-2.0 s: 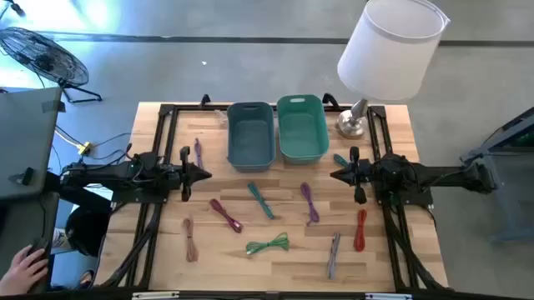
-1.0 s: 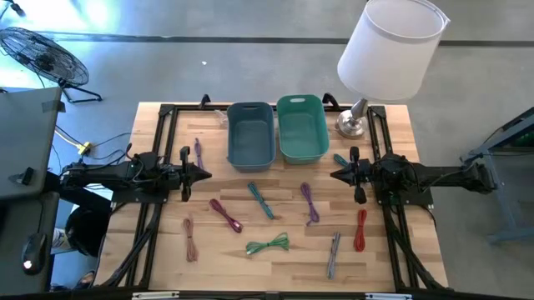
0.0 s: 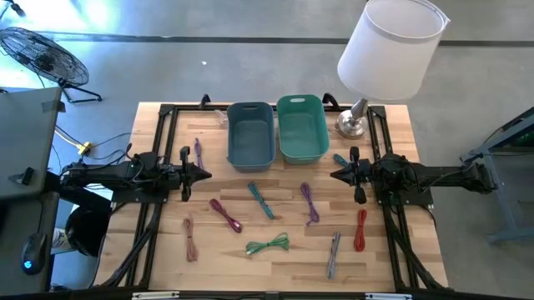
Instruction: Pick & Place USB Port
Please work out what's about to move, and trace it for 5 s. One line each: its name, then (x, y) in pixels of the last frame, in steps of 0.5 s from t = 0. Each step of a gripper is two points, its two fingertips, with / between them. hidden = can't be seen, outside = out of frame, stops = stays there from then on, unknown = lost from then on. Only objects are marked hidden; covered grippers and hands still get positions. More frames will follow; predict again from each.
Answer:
robot's right gripper: (330, 176)/(330, 175) (330, 176)/(330, 175) (330, 176)/(330, 175) (330, 176)/(330, 175) (330, 175)/(330, 175) (330, 176)/(330, 175) (330, 176)/(330, 176) (335, 172)/(335, 172) (323, 168)/(323, 168) (317, 181)/(318, 174) (318, 206)/(320, 199)

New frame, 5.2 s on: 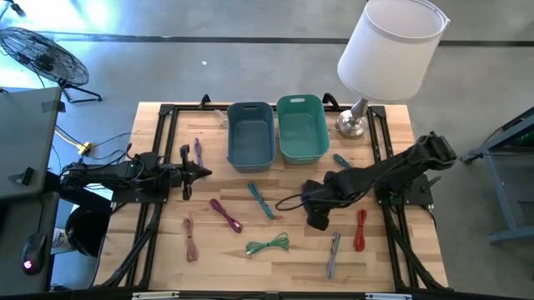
purple coiled cable: (310, 203) hidden (310, 203) (310, 203) (310, 203) (304, 203) (296, 203) (287, 197) (286, 154) (294, 123) hidden
robot's left gripper: (212, 173)/(212, 173) (212, 172)/(211, 178) (211, 176)/(211, 182) (210, 179)/(209, 186) (210, 179)/(209, 186) (210, 179)/(209, 186) (211, 179)/(209, 186) (211, 179)/(209, 186) (211, 173)/(211, 179) (211, 166)/(212, 173) (212, 167)/(212, 174)
robot's right gripper: (316, 208)/(319, 202) (310, 208)/(314, 200) (309, 208)/(315, 200) (312, 206)/(318, 198) (309, 209)/(315, 203) (310, 204)/(310, 203) (304, 203)/(304, 203) (293, 195)/(293, 195) (294, 150)/(294, 150) (303, 123)/(303, 123) (308, 118)/(310, 116)

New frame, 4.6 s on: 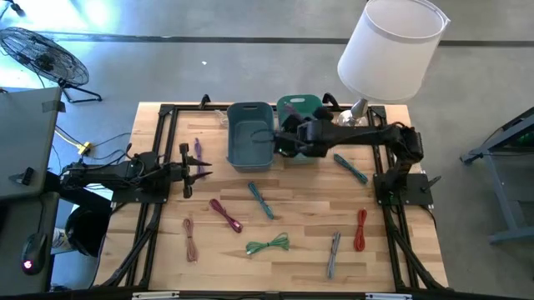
purple coiled cable: (296, 118) hidden hidden (301, 138) stops
gray coiled cable: (334, 255) (334, 255) (334, 255) (334, 255) (334, 255) (334, 255) (334, 255) (334, 255) (333, 255) (321, 245) (301, 229)
robot's left gripper: (212, 167)/(212, 173) (212, 167)/(212, 174) (212, 167)/(212, 174) (212, 167)/(212, 174) (212, 170)/(212, 176) (212, 172)/(212, 178) (212, 175)/(211, 182) stops
robot's right gripper: (305, 121)/(305, 121) (307, 119)/(311, 116) (307, 139)/(311, 133) (323, 181)/(326, 174) (330, 210)/(330, 209) (334, 244)/(334, 244) (331, 261)/(332, 260) (328, 260)/(335, 258) (330, 259)/(337, 258) (336, 249)/(337, 248) (314, 234)/(315, 233)

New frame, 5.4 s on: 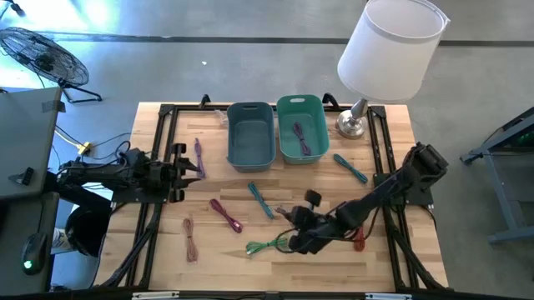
gray coiled cable: (285, 216) (266, 196) (252, 184) (246, 185) (241, 185) (240, 182) stops
robot's left gripper: (202, 172)/(201, 180) (203, 162)/(204, 169) (202, 158)/(203, 169) (199, 158)/(198, 174) (215, 164)/(212, 180) (231, 167)/(228, 183) (238, 172)/(234, 187) (240, 177)/(235, 192) (240, 176)/(236, 192) (249, 177)/(245, 192) (247, 186)/(246, 188)
robot's right gripper: (286, 218)/(286, 217) (268, 190)/(268, 189) (254, 184)/(254, 183) (247, 188)/(247, 187) (243, 183)/(243, 182) stops

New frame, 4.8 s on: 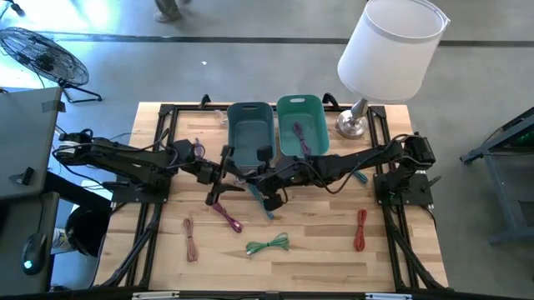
gray coiled cable: (240, 179) (241, 181) (241, 163) (240, 145) (239, 127) (240, 138) (243, 148) (246, 151) stops
robot's left gripper: (248, 181)/(245, 190) (245, 185)/(245, 187) (231, 158)/(231, 160) (229, 135)/(229, 137) (248, 124)/(247, 126) (243, 120)/(243, 124) (242, 116)/(240, 124) (219, 158)/(212, 167) (190, 162)/(184, 172) (195, 161)/(189, 171) (195, 161)/(190, 171)
robot's right gripper: (243, 179)/(243, 178) (244, 183)/(243, 177) (254, 170)/(257, 160) (277, 162)/(280, 157) (287, 161)/(291, 155) (288, 166)/(293, 159) (286, 170)/(290, 163) (295, 190)/(298, 181) (334, 175)/(338, 168) (350, 165)/(355, 159) (353, 172)/(357, 167)

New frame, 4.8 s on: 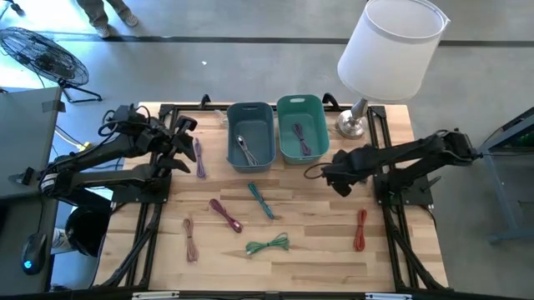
robot's right gripper: (352, 172)/(356, 167) (353, 172)/(358, 167) (351, 171)/(356, 166) (350, 172)/(355, 169) (350, 182)/(354, 177) (355, 172)/(358, 166) (357, 175)/(359, 169) (357, 174)/(359, 169) (357, 176)/(360, 170) (356, 178)/(359, 173) (360, 178)/(360, 178)

